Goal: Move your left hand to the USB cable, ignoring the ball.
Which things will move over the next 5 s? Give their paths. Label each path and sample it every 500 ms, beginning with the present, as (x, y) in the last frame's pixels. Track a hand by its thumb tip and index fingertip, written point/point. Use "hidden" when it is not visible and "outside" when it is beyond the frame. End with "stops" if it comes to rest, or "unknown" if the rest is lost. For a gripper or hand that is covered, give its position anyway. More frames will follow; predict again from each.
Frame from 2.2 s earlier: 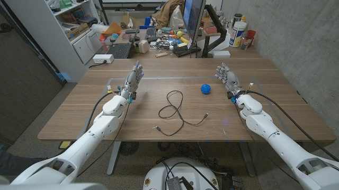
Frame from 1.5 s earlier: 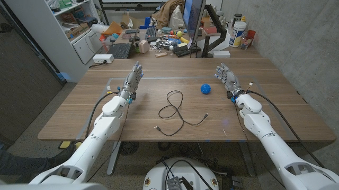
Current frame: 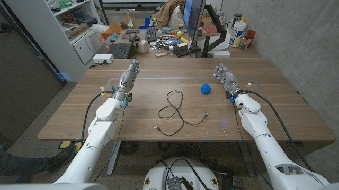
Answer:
left robot hand: (137, 63)/(135, 59) (138, 62)/(137, 58) (138, 62)/(139, 57) (140, 61)/(140, 57) (141, 61)/(142, 56) (144, 60)/(145, 56) (147, 60)/(148, 55) (151, 59)/(151, 55) (156, 61)/(155, 56) (161, 64)/(160, 59) (165, 66)/(164, 61)

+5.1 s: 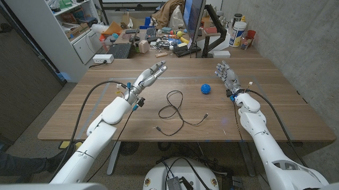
left robot hand: (166, 67)/(165, 62) (170, 70)/(168, 65) (174, 74)/(172, 67) (178, 77)/(175, 70) (181, 81)/(178, 73) (183, 84)/(180, 75) (184, 87)/(181, 79) (185, 91)/(182, 81) (185, 93)/(182, 83) (185, 96)/(183, 86) (185, 98)/(183, 88)

